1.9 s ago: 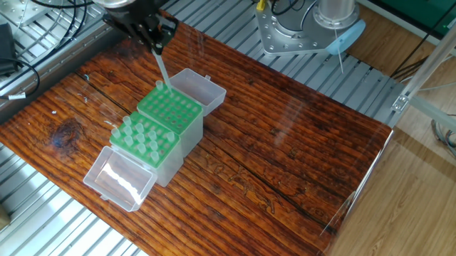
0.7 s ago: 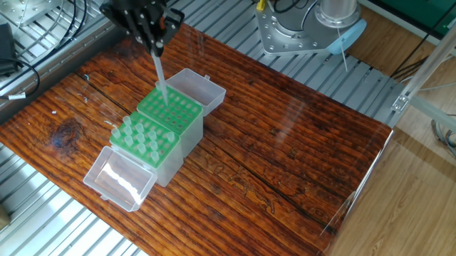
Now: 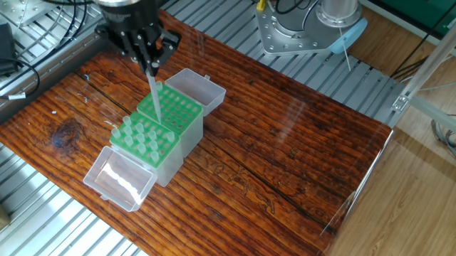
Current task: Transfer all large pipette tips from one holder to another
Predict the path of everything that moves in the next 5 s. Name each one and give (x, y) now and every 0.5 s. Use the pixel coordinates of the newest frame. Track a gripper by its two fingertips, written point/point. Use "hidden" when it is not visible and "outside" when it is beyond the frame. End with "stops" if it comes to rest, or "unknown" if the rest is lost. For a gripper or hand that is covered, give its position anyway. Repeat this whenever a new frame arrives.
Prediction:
clear large pipette tip: (154, 96) (152, 102) (154, 103) (160, 104) (162, 105) (161, 102) (159, 97) stops
gripper: (157, 69)/(148, 67) (154, 74)/(145, 72) (156, 76)/(148, 74) (163, 77)/(154, 75) (164, 76)/(156, 75) (162, 74)/(154, 72) (160, 70)/(152, 68) stops

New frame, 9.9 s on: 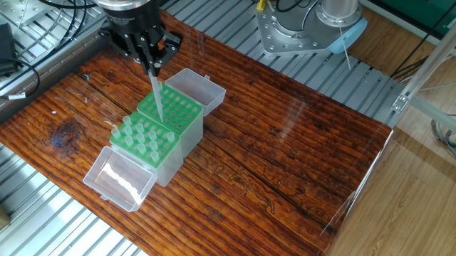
clear large pipette tip: (156, 97) (156, 98) (150, 98) (148, 101) (148, 103) (148, 105) (147, 107) (148, 108) (151, 117) (154, 136) (156, 144)
gripper: (159, 69)/(151, 67) (157, 70)/(150, 68) (151, 70)/(144, 69) (150, 74)/(142, 73) (150, 76)/(142, 75) (148, 77)/(141, 76) (149, 80)/(142, 79) (150, 81)/(143, 79) (151, 85)/(142, 83) (154, 88)/(139, 86) (156, 87)/(141, 84)

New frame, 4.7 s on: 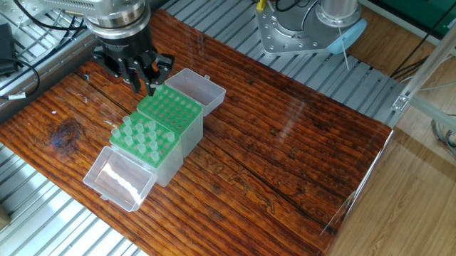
gripper: (154, 89)/(139, 86) (157, 84)/(142, 82) (162, 79)/(147, 77) (162, 78)/(147, 76) (163, 83)/(149, 80) (166, 83)/(151, 81) (167, 86)/(153, 83) (166, 87)/(154, 84) stops

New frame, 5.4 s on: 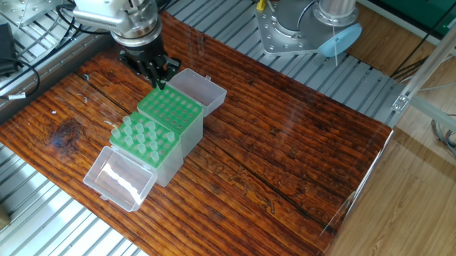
clear large pipette tip: (165, 102) (165, 101) (165, 99) (163, 96) (161, 90) (160, 82) (157, 75) (153, 69) (145, 72) (137, 74) (118, 81)
gripper: (164, 86)/(157, 84) (164, 85)/(157, 83) (163, 82)/(156, 81) (161, 78)/(153, 77) (159, 71)/(151, 70) (157, 64)/(149, 63) (151, 53)/(143, 52) (149, 45)/(141, 44) (144, 44)/(136, 43) (139, 44)/(131, 43) (116, 53)/(108, 51)

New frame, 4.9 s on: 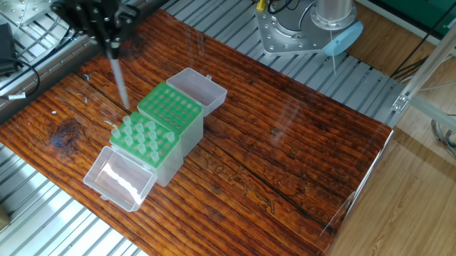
clear large pipette tip: (120, 80) (111, 82) (124, 85) (128, 84) (131, 86) (128, 88) (128, 92) (127, 96) (130, 98) (131, 98) (133, 100)
gripper: (117, 53)/(109, 51) (111, 55)/(104, 53) (120, 57)/(114, 56) (125, 58)/(119, 56) (126, 60)/(121, 58) (123, 62)/(119, 61) (123, 67)/(119, 65) (123, 72)/(119, 70) (124, 73)/(121, 71) (126, 73)/(123, 72) (129, 75)/(125, 73)

